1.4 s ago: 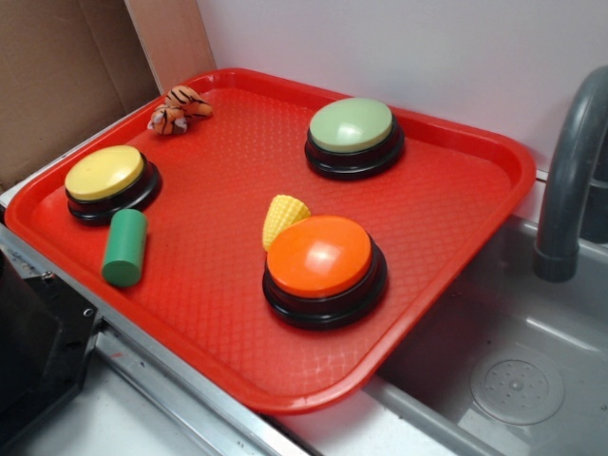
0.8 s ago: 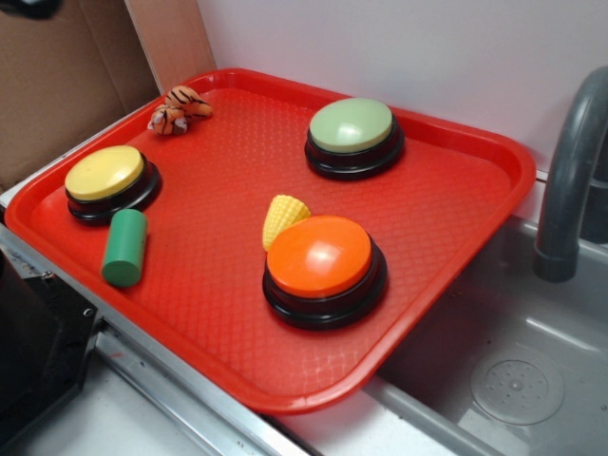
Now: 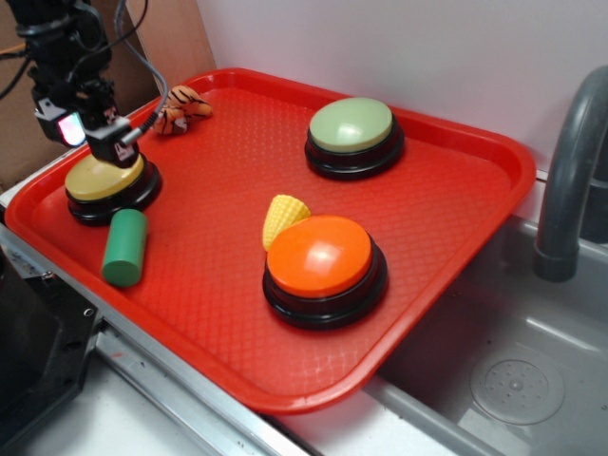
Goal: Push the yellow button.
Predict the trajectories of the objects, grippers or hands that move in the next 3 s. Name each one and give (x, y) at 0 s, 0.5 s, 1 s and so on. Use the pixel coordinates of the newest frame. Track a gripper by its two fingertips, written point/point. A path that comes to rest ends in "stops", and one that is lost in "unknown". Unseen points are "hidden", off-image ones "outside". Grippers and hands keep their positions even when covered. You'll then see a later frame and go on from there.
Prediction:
robot's right gripper: (85, 150)/(126, 166) (96, 160)/(139, 180) (65, 118)/(109, 137) (51, 88)/(95, 108) (45, 62)/(90, 81) (40, 44)/(86, 59) (28, 26)/(75, 39)

